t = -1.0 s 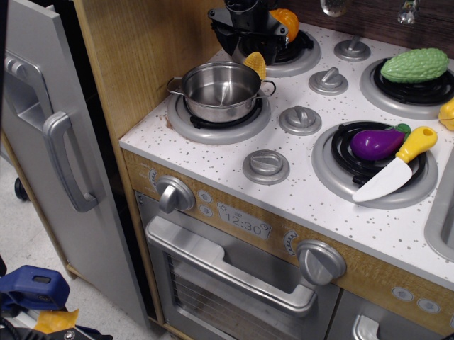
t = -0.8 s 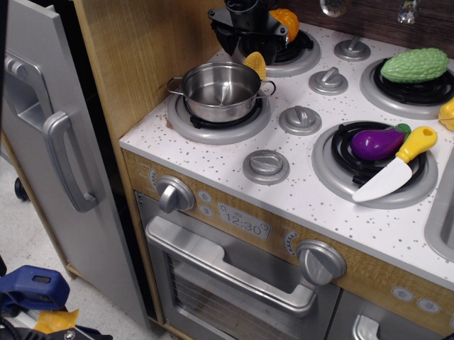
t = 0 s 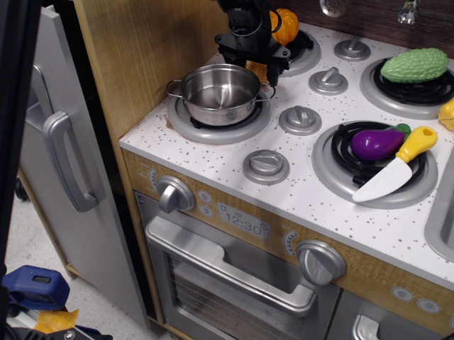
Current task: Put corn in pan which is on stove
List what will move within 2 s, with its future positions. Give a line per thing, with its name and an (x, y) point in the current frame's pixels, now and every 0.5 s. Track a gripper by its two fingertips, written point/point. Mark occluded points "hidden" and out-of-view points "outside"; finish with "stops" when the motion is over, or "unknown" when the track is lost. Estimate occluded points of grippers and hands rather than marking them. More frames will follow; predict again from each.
yellow toy corn: (256, 69) (250, 58) (240, 40) (240, 19) (228, 44)
black robot gripper: (235, 76)/(273, 86) (235, 64)/(262, 73) (225, 42)/(251, 55) (223, 21)/(252, 34) (211, 50)/(244, 60)

